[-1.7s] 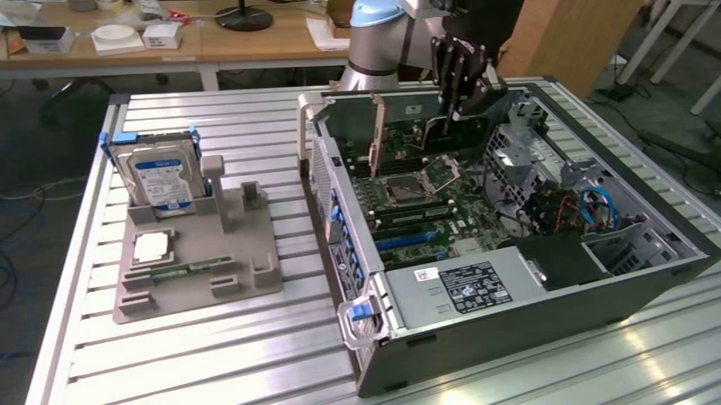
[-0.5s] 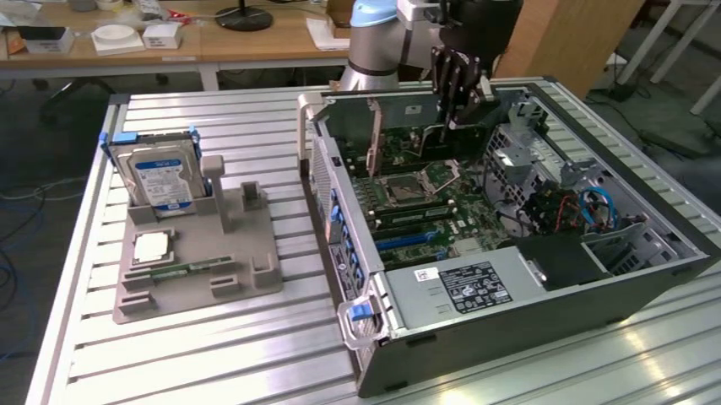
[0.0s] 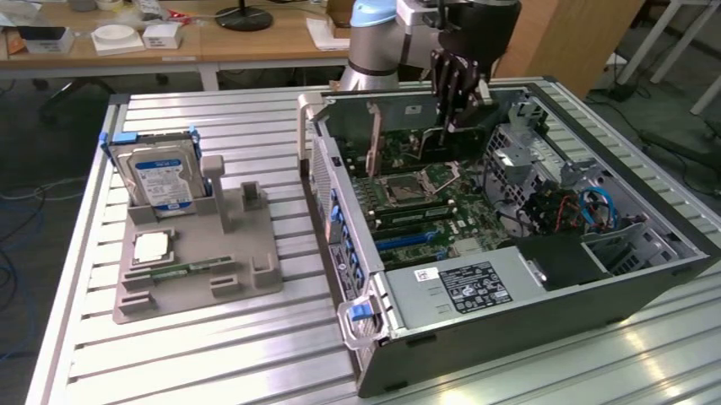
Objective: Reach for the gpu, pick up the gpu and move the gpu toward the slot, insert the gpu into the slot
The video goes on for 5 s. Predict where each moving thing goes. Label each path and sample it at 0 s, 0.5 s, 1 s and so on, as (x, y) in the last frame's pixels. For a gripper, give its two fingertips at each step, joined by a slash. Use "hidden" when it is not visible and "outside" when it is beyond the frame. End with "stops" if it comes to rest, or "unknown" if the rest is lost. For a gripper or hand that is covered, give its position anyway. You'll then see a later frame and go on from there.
graphics card: (425, 146) (425, 149) (424, 152) (424, 155) (424, 158) (423, 159) (422, 160) (422, 161) (422, 162) stops
gripper: (441, 136)/(446, 144) (441, 139)/(446, 146) (441, 143)/(446, 150) (441, 146)/(446, 153) (441, 148)/(445, 156) (441, 150)/(445, 157) (441, 150)/(445, 158) (441, 150)/(445, 158) (440, 151)/(444, 159) (440, 154)/(444, 162) (439, 157)/(444, 165)

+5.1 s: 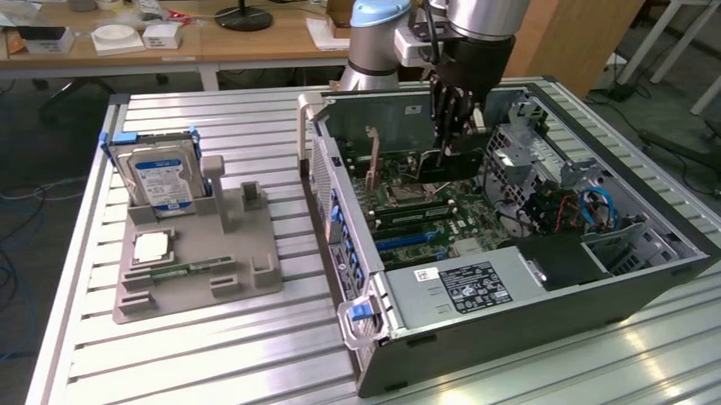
graphics card: (421, 168) (421, 170) (421, 174) (420, 178) (419, 182) (419, 186) (418, 190) (418, 195) (417, 199) (416, 203) (414, 206)
gripper: (439, 157)/(444, 165) (439, 159)/(443, 167) (438, 163)/(442, 171) (437, 169)/(441, 177) (436, 173)/(440, 180) (434, 176)/(438, 184) (434, 180)/(438, 188) (435, 184)/(439, 192) (437, 190)/(441, 198) (434, 194)/(439, 203) (430, 197)/(434, 205)

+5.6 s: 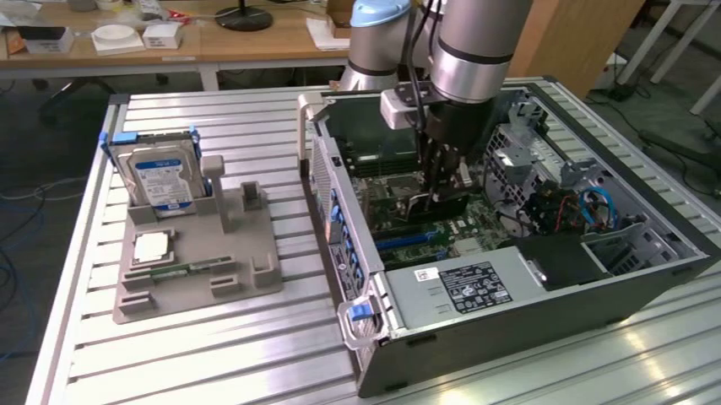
graphics card: (411, 210) (407, 214) (406, 217) (404, 220) (403, 222) stops
gripper: (428, 200)/(432, 208) (423, 203)/(427, 212) (421, 208)/(425, 216) (419, 212)/(424, 220) stops

